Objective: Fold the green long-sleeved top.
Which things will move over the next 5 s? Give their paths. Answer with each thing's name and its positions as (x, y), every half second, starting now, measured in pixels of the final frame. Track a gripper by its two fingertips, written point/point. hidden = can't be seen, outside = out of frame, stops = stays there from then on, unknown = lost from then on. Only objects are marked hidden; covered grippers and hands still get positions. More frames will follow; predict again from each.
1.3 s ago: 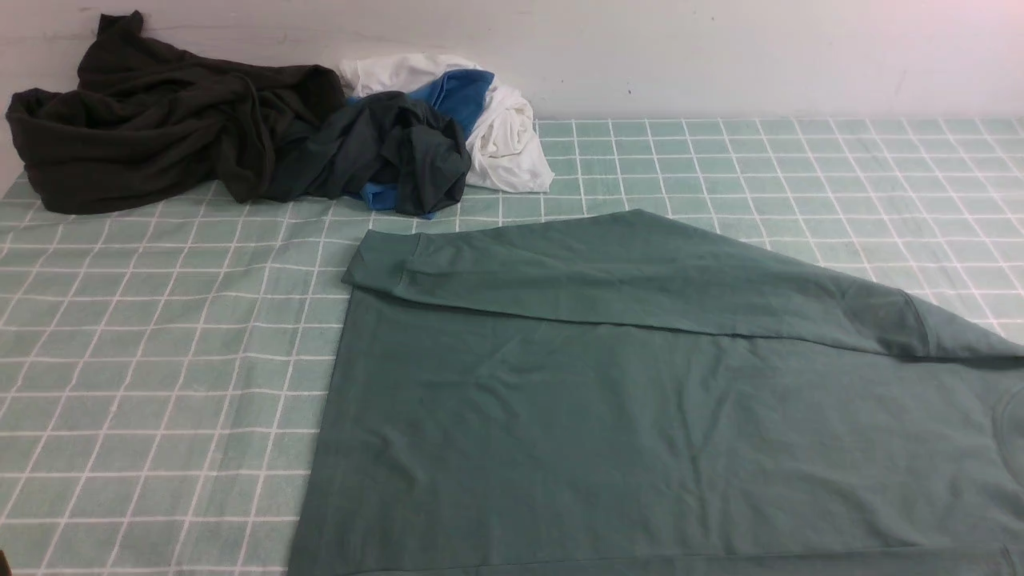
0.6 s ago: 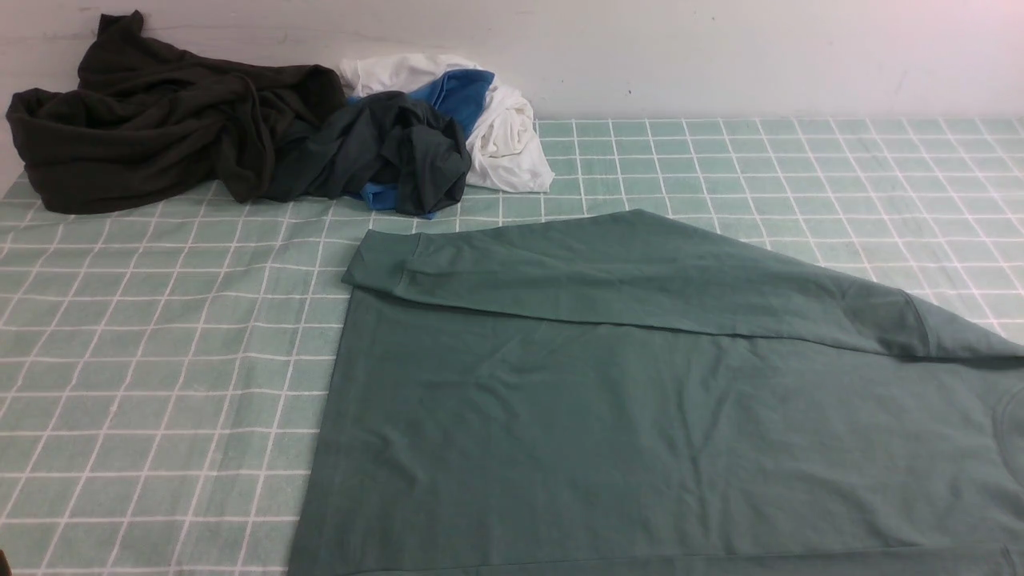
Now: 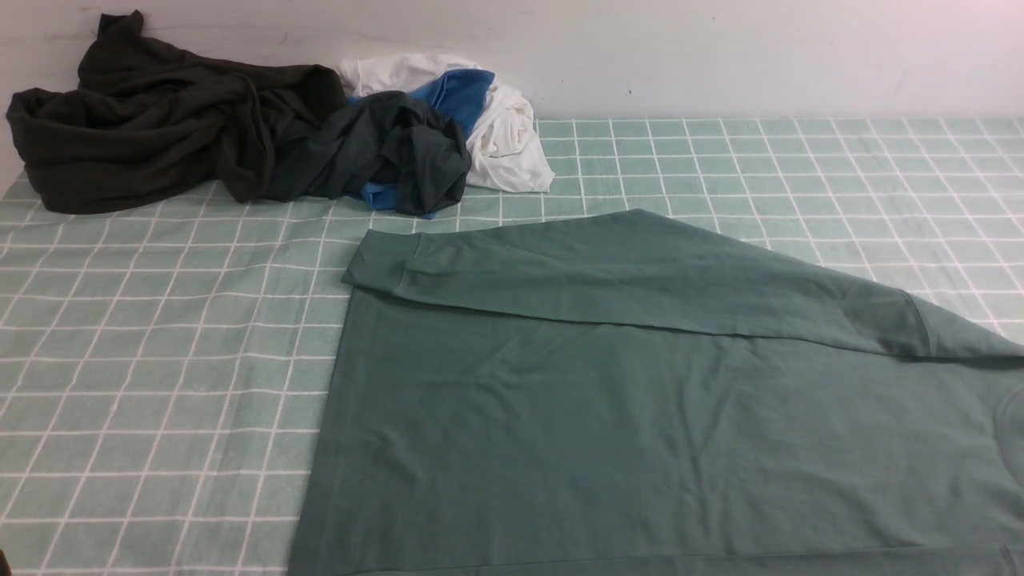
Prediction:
left gripper: outside outside outside (86, 490)/(70, 467) (154, 509)/(173, 442) (320, 574)/(355, 574) (340, 574)/(359, 574) (360, 574)/(369, 574) (371, 574)/(381, 574) (371, 574)/(381, 574) (420, 429)/(433, 422)
right gripper: outside outside outside outside (992, 443)/(998, 475) (936, 493)/(952, 525) (944, 487)/(960, 519) (955, 492)/(969, 524) (957, 494)/(982, 540) (938, 492)/(947, 522) (993, 476)/(998, 503)

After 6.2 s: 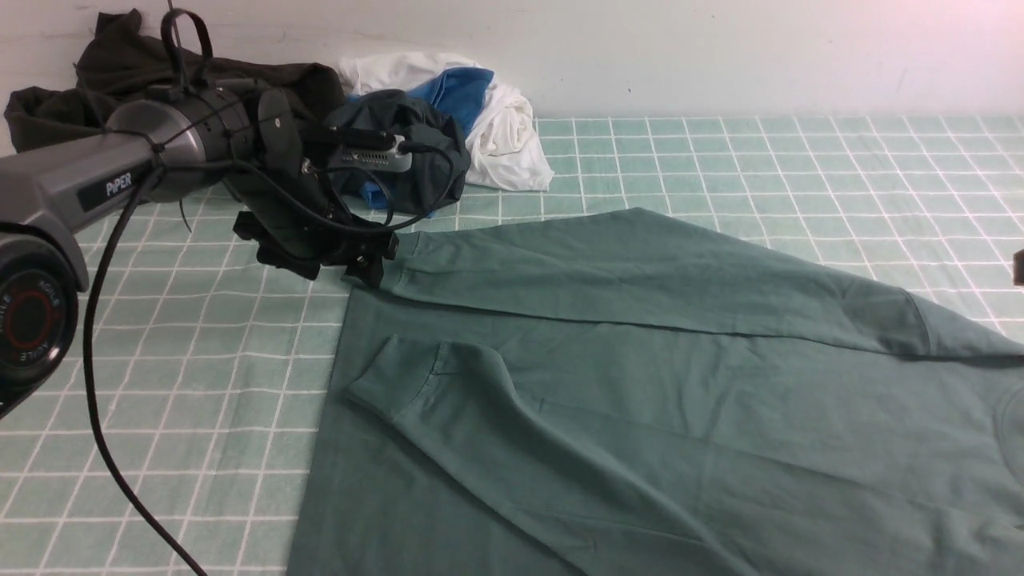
green long-sleeved top: (662, 422) (662, 421) (662, 424) (660, 432) (659, 437) (659, 437) (655, 438) (648, 440) (640, 443) stops
left gripper: (310, 277)/(376, 285) (338, 255)/(369, 253) (339, 308)/(357, 296) (297, 476)/(338, 453) (272, 574)/(326, 547) outside outside outside outside outside outside
right gripper: (1014, 256)/(1014, 282) (1000, 274)/(1001, 300) (977, 289)/(980, 315) (939, 298)/(947, 326) (930, 351)/(941, 380) (963, 467)/(977, 497) (967, 528)/(993, 524) (953, 552)/(993, 491) outside outside outside

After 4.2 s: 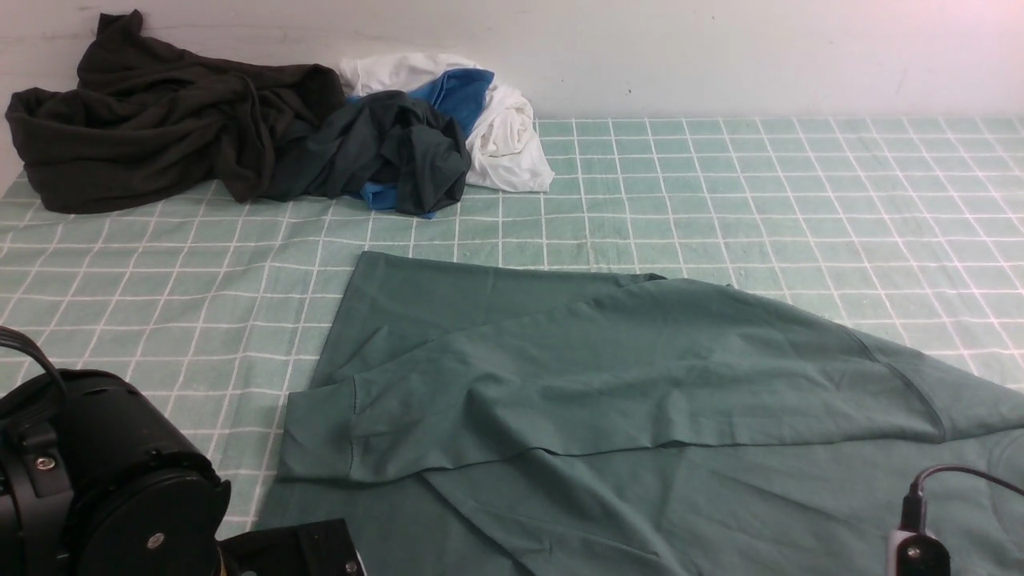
green long-sleeved top: (638, 443) (638, 443) (618, 434) (621, 385) (629, 357) (632, 349) (634, 344) (639, 343) stops
left gripper: outside outside (243, 571)/(262, 558) (308, 343)/(324, 334) (339, 223)/(362, 222) (337, 214)/(372, 223) (363, 223)/(389, 225) (386, 234)/(398, 226) (386, 234)/(399, 226) (392, 238)/(405, 230) (382, 227)/(396, 218)
right gripper: outside outside (925, 467)/(938, 474) (891, 352)/(905, 360) (851, 274)/(858, 263) (817, 242)/(812, 204) (799, 287)/(817, 284) outside outside (1001, 330)/(1010, 400) (979, 322)/(1002, 388)

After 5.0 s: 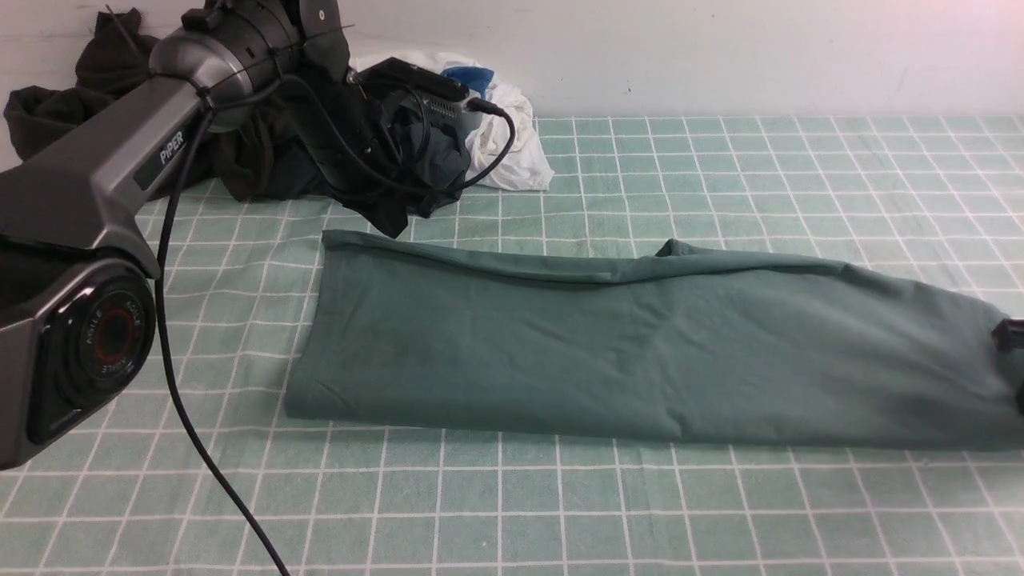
green long-sleeved top: (646, 346) (637, 316) (595, 329) (570, 346) stops
left gripper: (392, 237)/(405, 229) (242, 86)/(273, 68) outside outside outside outside outside outside outside outside outside
right gripper: (995, 334)/(1019, 403) (749, 141)/(762, 175) (496, 173)/(525, 190) (557, 114)/(581, 135) (804, 39)/(809, 74) outside outside (1008, 208)/(1002, 246) outside outside outside

